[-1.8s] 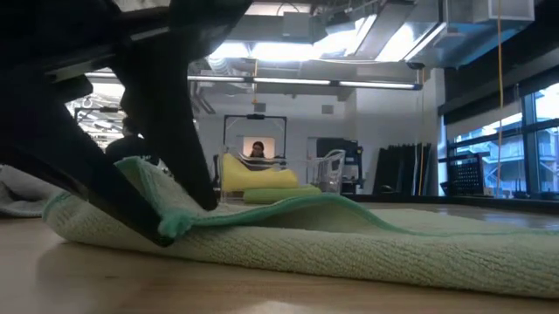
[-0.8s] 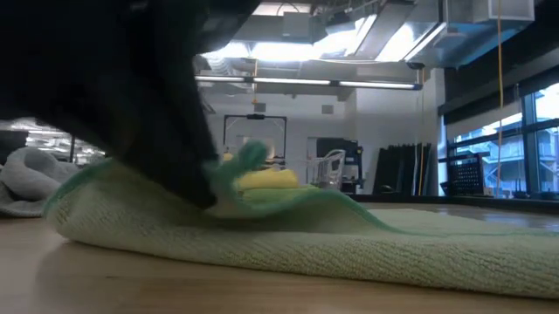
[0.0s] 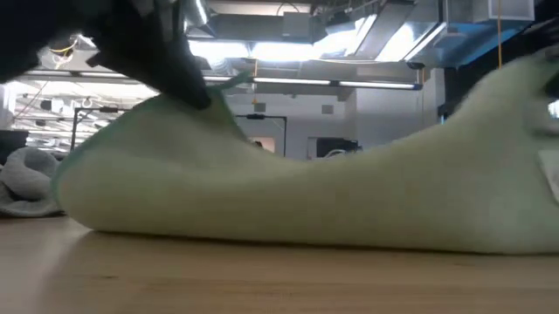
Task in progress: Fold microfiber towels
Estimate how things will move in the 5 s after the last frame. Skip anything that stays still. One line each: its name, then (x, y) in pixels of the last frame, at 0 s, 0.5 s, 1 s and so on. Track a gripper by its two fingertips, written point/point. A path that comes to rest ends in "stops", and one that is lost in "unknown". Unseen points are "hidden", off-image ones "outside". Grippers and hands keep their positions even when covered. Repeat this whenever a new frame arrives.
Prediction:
light green microfiber towel: (321, 188) (326, 193) (325, 198) (322, 202) (317, 207) (310, 213) stops
robot's left gripper: (208, 106)/(208, 106) (182, 155)/(182, 155) (201, 168)/(201, 168) (202, 188)/(202, 188) (185, 168)/(185, 168) (183, 182)/(183, 183) (182, 169)/(181, 180) (192, 111)/(190, 119) (314, 111)/(316, 114) (353, 128)/(357, 126) (354, 127)/(358, 125)
robot's right gripper: outside/(557, 79) (463, 135)/(462, 135) (444, 151)/(443, 151) (444, 183)/(444, 183) (433, 180)/(433, 180) (433, 185)/(431, 184) (429, 185)/(420, 178) (429, 129)/(412, 133) (545, 127)/(501, 126) (529, 201)/(492, 178) (546, 207)/(504, 184)

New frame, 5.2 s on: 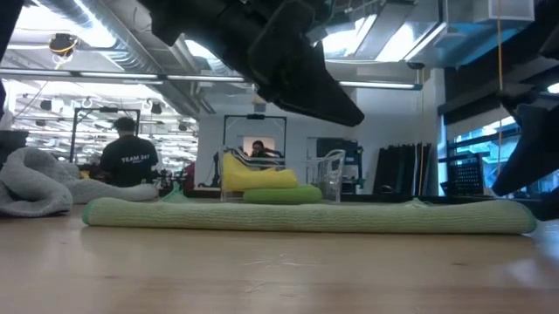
light green microfiber towel: (308, 215) (308, 215) (309, 217) (317, 215) (331, 209) (345, 203) (328, 194) (319, 211) (295, 260) stops
robot's left gripper: (357, 122)/(361, 121) (366, 110)/(370, 108) (368, 105)/(373, 104) (368, 102)/(373, 101) (371, 92)/(377, 86) (362, 0)/outside outside outside outside outside outside
robot's right gripper: (549, 207)/(505, 185) (537, 246)/(502, 227) (547, 243)/(520, 229) (540, 237)/(537, 236) (557, 208)/(551, 207) (449, 100)/(441, 103) (471, 149)/(337, 148) outside outside/(537, 139) outside outside/(550, 238)

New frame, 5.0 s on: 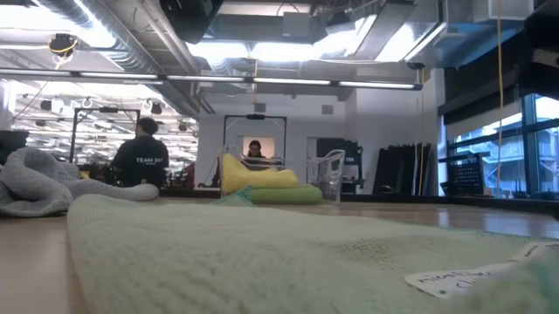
light green microfiber towel: (295, 260) (311, 256) (322, 252) (322, 252) (324, 250) (293, 221) (208, 155) (206, 173) (183, 177) (189, 187) (195, 198)
robot's right gripper: outside/(550, 238) (516, 230)/(456, 172) (486, 209)/(434, 153) (525, 231)/(453, 169) (495, 193)/(488, 187) (386, 143)/(384, 141) (277, 90)/(276, 89) (246, 121)/(245, 120) (224, 128)/(223, 127) (228, 143)/(224, 138) (230, 143)/(224, 132)

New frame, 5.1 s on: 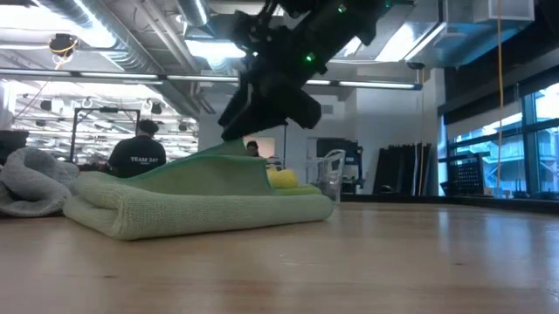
robot's left gripper: outside outside outside outside outside outside (227, 9)/(229, 5) (223, 117)/(218, 124) (154, 148)/(139, 153) (119, 165)/(83, 179) (127, 190)/(94, 207)
robot's right gripper: (225, 134)/(221, 121) (264, 153)/(252, 147) (244, 172)/(232, 163) (235, 162)/(230, 160) (209, 177)/(212, 165) (197, 154)/(202, 143) (310, 148)/(294, 144) (412, 181)/(377, 174) (405, 155)/(364, 150) (415, 174)/(372, 166) (413, 170)/(369, 162)

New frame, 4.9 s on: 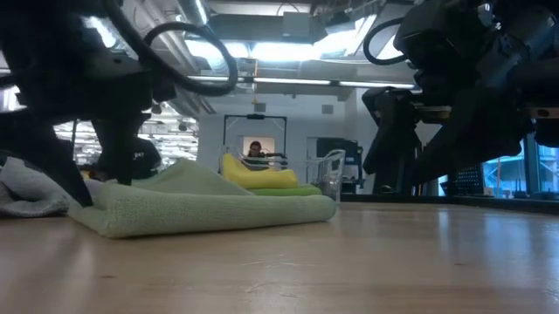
light green microfiber towel: (196, 204) (199, 204) (197, 205) (145, 210) (130, 214) (127, 214) (123, 216) (118, 217) (114, 218) stops
robot's left gripper: (123, 190)/(89, 207) (127, 191)/(99, 206) (118, 186)/(116, 187) (32, 206)/(26, 207) (11, 197)/(10, 197) (42, 180)/(21, 180) outside outside outside outside outside
robot's right gripper: (413, 170)/(369, 163) (412, 170)/(369, 162) (412, 171)/(369, 162) (412, 171)/(369, 163) (411, 169)/(368, 161) (417, 168)/(372, 162) (417, 168)/(372, 162) (415, 165)/(370, 160) (417, 160)/(371, 157) (352, 57)/(313, 78) (164, 39)/(164, 40)

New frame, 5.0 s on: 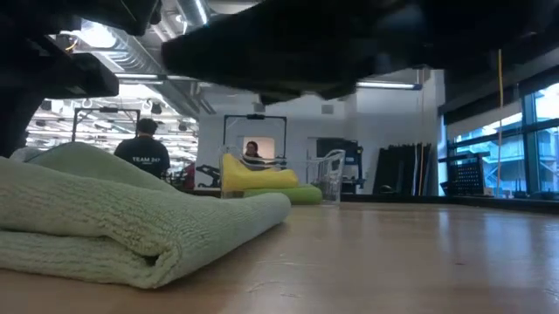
light green microfiber towel: (114, 218) (98, 222) (96, 222) (97, 226) (97, 230) (104, 236) (121, 245) (146, 249) (162, 240) (174, 248) (172, 248)
robot's left gripper: outside outside outside (98, 183)/(94, 183) (19, 230)/(12, 231) (11, 196)/(6, 197) (117, 37)/(114, 32) (80, 230)/(74, 232) (98, 112)/(94, 110) (145, 70)/(143, 66) (1, 47)/outside
robot's right gripper: (164, 39)/(164, 40) (104, 286)/(104, 285) outside outside outside outside outside outside (251, 277)/(248, 277) (257, 285)/(217, 282) (228, 29)/(178, 46)

